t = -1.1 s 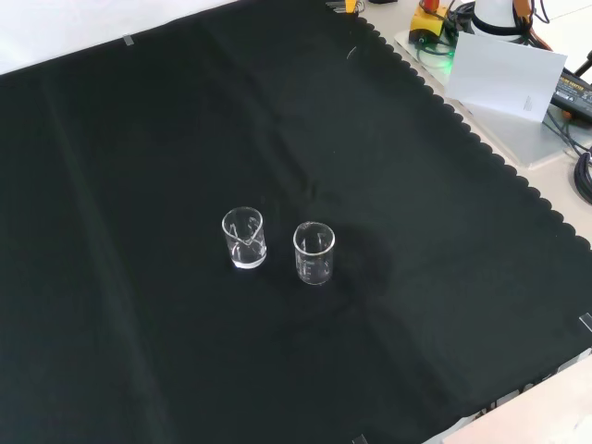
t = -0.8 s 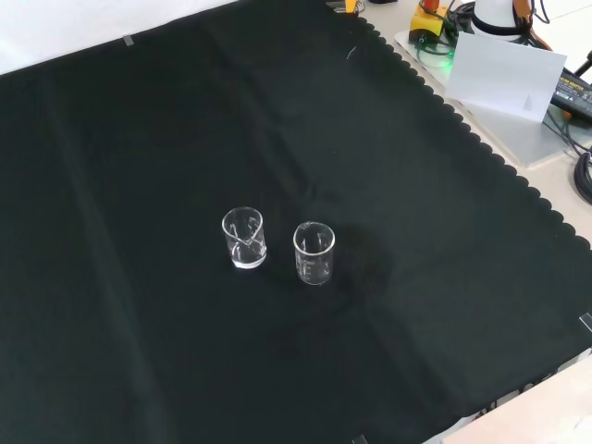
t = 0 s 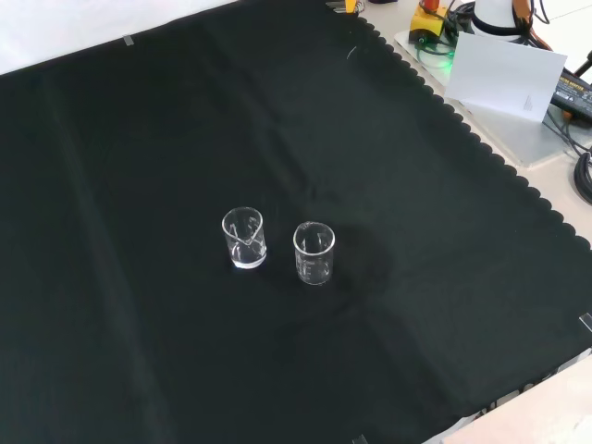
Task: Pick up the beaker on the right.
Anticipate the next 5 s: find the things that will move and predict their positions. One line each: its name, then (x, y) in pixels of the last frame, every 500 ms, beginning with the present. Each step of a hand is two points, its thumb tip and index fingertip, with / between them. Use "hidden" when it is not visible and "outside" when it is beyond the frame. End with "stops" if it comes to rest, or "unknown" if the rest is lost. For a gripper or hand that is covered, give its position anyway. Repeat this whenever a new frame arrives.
white five-fingered robot hand: outside outside outside (252, 40)/(190, 26) (248, 86)/(180, 77) (259, 140)/(189, 142) (270, 182)/(199, 194) (280, 203)/(208, 218) (273, 196)/(202, 210) (273, 203)/(202, 217) (271, 211)/(202, 224)

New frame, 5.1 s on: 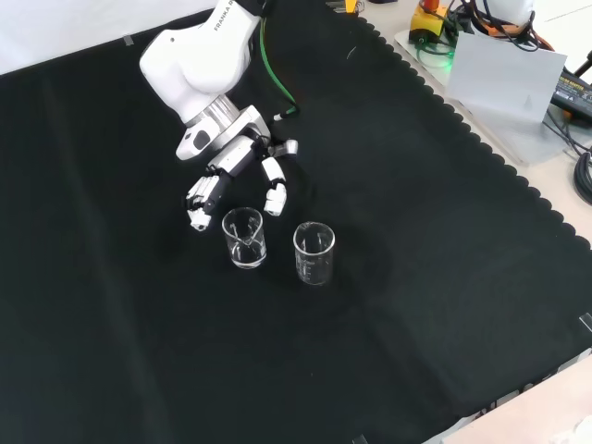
clear glass beaker: (244, 238) (244, 238) (244, 238) (244, 238) (244, 238) (246, 239) (248, 240) (252, 241) (254, 234) (244, 201) (238, 177)
white five-fingered robot hand: (271, 213)/(202, 226) (270, 220)/(206, 232) (271, 227)/(208, 240) (272, 234)/(209, 248) (271, 234)/(210, 248) (272, 238)/(214, 250) (272, 241)/(226, 251) (277, 248)/(238, 257) (279, 249)/(245, 258) (270, 225)/(236, 230) (262, 204)/(225, 207)

